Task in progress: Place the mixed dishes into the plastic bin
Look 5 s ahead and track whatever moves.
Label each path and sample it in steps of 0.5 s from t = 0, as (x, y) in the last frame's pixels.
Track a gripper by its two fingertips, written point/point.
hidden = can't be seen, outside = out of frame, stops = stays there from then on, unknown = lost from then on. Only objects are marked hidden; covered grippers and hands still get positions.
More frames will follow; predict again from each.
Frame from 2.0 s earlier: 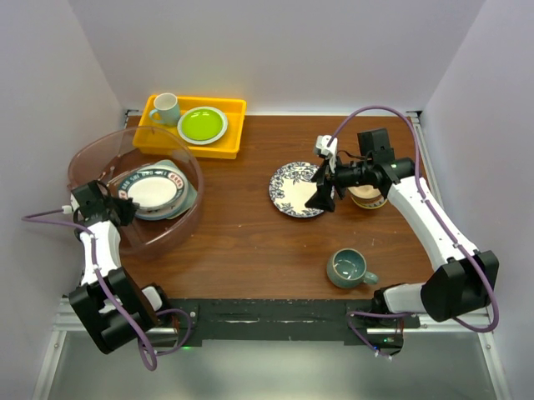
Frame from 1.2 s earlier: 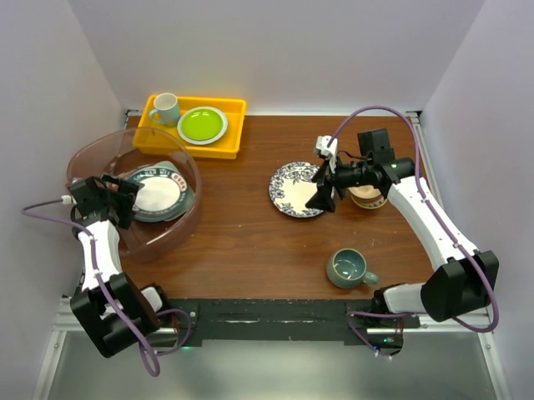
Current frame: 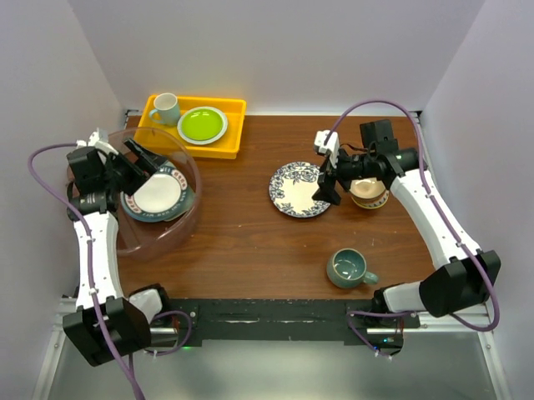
blue floral plate: (300, 189) (300, 189) (300, 189) (300, 189) (300, 189) (300, 189) (301, 188) (303, 183) (301, 181) (293, 187) (286, 192)
robot's left gripper: (148, 176)/(166, 158) (169, 162)/(189, 153) (194, 164)/(215, 158) (182, 162)/(206, 154) (168, 162)/(194, 154) (170, 162)/(195, 154) (170, 162)/(196, 154) (171, 162)/(197, 155) (188, 168)/(209, 156) (203, 174)/(220, 159) (222, 177)/(239, 158)
robot's right gripper: (313, 197)/(319, 171) (314, 198)/(320, 172) (317, 207)/(322, 181) (316, 202)/(321, 176) (310, 198)/(316, 172) (309, 197)/(317, 174) (301, 222)/(305, 200) (301, 215)/(303, 206) (301, 202)/(301, 202) (293, 202)/(293, 201) (290, 207)/(290, 206)

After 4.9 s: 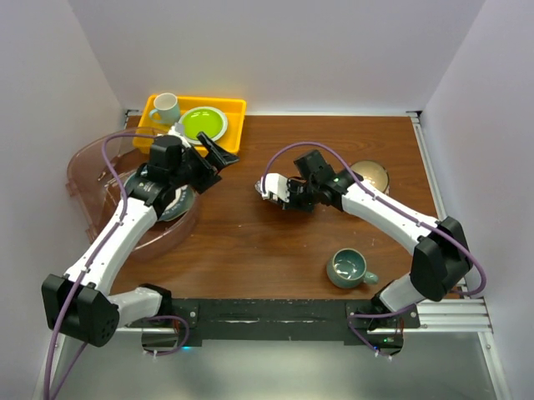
blue floral plate: (286, 192) (284, 195) (281, 197) (280, 198) (278, 197) (277, 189) (275, 178) (270, 172) (260, 166) (249, 159) (239, 156)
robot's left gripper: (220, 177)/(237, 158) (227, 178)/(244, 158) (231, 179)/(247, 159) (235, 182)/(251, 161) (241, 185)/(256, 163) (241, 195)/(257, 172) (254, 189)/(256, 186) (253, 181)/(253, 180) (237, 173)/(238, 173) (226, 168)/(227, 167) (213, 164)/(214, 163)
robot's right gripper: (290, 206)/(290, 205) (289, 210)/(289, 209) (287, 212)/(287, 211) (286, 212)/(286, 211) (285, 211)/(285, 210) (284, 201)/(284, 200) (278, 198)/(278, 197) (275, 200)/(275, 196) (276, 217)/(274, 190) (287, 209)/(286, 179) (299, 201)/(299, 171)

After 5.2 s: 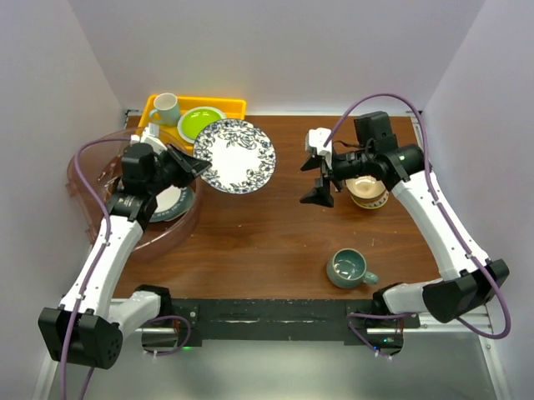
blue floral plate: (234, 156) (225, 153) (215, 149) (186, 142) (177, 141) (170, 141) (170, 144) (168, 146) (159, 152) (154, 160) (153, 171)
robot's left gripper: (208, 163)/(209, 163) (198, 159)/(199, 159) (188, 158)/(189, 157) (161, 152)/(162, 152) (150, 154)/(151, 153) (147, 155)/(148, 154) (147, 157)/(148, 156) (147, 162)/(148, 161) (143, 170)/(143, 169) (134, 183)/(135, 182) (134, 196)/(134, 194)
robot's right gripper: (300, 200)/(301, 169) (302, 200)/(303, 171) (302, 202)/(304, 173) (303, 204)/(304, 176) (302, 204)/(305, 177) (302, 207)/(305, 180) (302, 208)/(304, 181) (301, 210)/(304, 184) (302, 212)/(304, 187) (302, 214)/(304, 189) (302, 216)/(304, 191)

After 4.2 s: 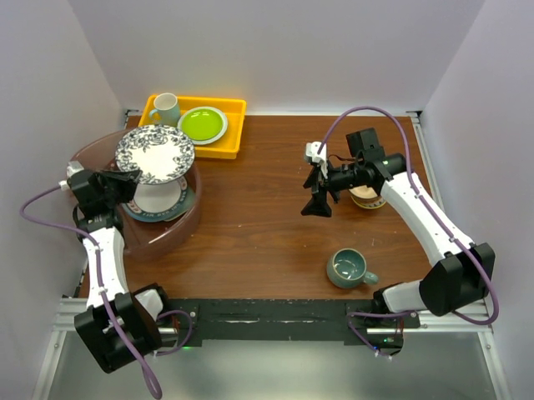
blue floral plate: (155, 154) (154, 165) (152, 175) (151, 186) (155, 187) stops
robot's left gripper: (138, 173)/(139, 172) (133, 192)/(133, 191) (136, 199)/(136, 198) (138, 203)/(139, 202) (141, 208)/(142, 202) (143, 215)/(145, 196) (141, 218)/(144, 190) (135, 216)/(140, 186) (131, 212)/(137, 181) (135, 200)/(142, 169) (144, 179)/(154, 151)
robot's right gripper: (301, 212)/(304, 187) (302, 216)/(304, 191) (302, 216)/(304, 191) (302, 216)/(304, 191) (303, 216)/(305, 191) (303, 215)/(305, 191) (303, 215)/(305, 191) (303, 215)/(305, 191) (305, 215)/(307, 190) (309, 208)/(311, 182) (314, 201)/(317, 174)

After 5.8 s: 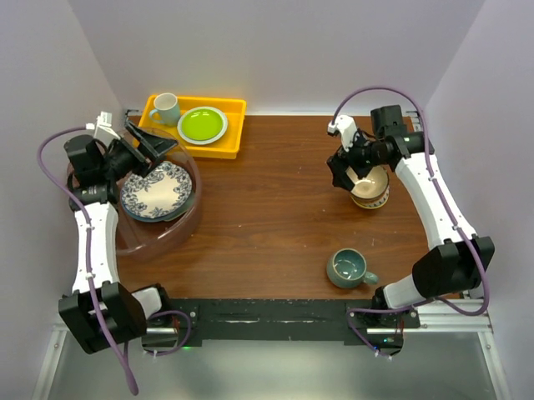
beige bowl: (367, 180) (367, 180) (367, 180) (368, 179) (369, 175) (369, 171) (363, 166) (334, 170) (310, 176) (299, 179) (296, 181)
robot's left gripper: (165, 156)/(176, 141) (194, 157)/(206, 146) (196, 156)/(209, 146) (197, 157)/(209, 147) (197, 157)/(209, 146) (199, 157)/(212, 146) (235, 167)/(249, 157) (263, 174)/(278, 160) (265, 179)/(281, 163) (273, 189)/(290, 177) (280, 194)/(282, 193)
robot's right gripper: (334, 183)/(350, 162) (346, 189)/(362, 172) (346, 192)/(356, 182) (350, 191)/(352, 189) (354, 186)/(355, 184) (355, 184)/(357, 183) (350, 176)/(351, 175) (330, 178)/(331, 177) (305, 196)/(306, 194) (300, 201)/(300, 199) (294, 201)/(294, 199)

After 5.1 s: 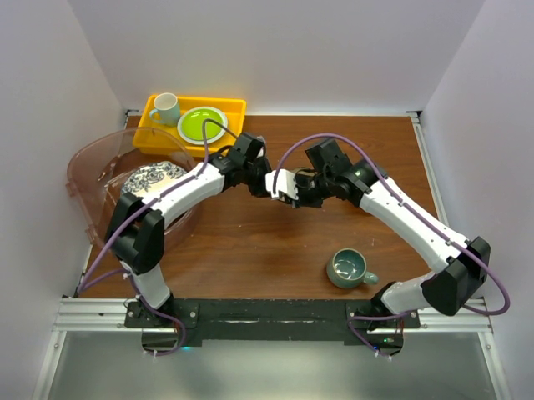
beige bowl: (295, 181) (280, 172) (243, 156) (202, 151) (164, 157) (144, 177) (146, 182) (151, 180) (156, 179) (159, 177) (160, 176)
robot's left gripper: (280, 194)/(282, 193) (266, 176)/(267, 175) (226, 159)/(227, 159) (181, 155)/(182, 154) (142, 169)/(143, 168) (129, 195)/(130, 194) (133, 200)/(134, 199) (142, 196)/(143, 195) (145, 195)/(146, 193) (137, 191)/(145, 181) (124, 180)/(140, 161)
robot's right gripper: (294, 201)/(293, 199) (287, 207)/(285, 176) (297, 191)/(299, 160) (304, 190)/(309, 162) (305, 189)/(311, 164) (306, 193)/(313, 168) (306, 196)/(313, 172) (306, 196)/(313, 172) (306, 196)/(314, 173) (306, 196)/(314, 172) (309, 196)/(318, 172)

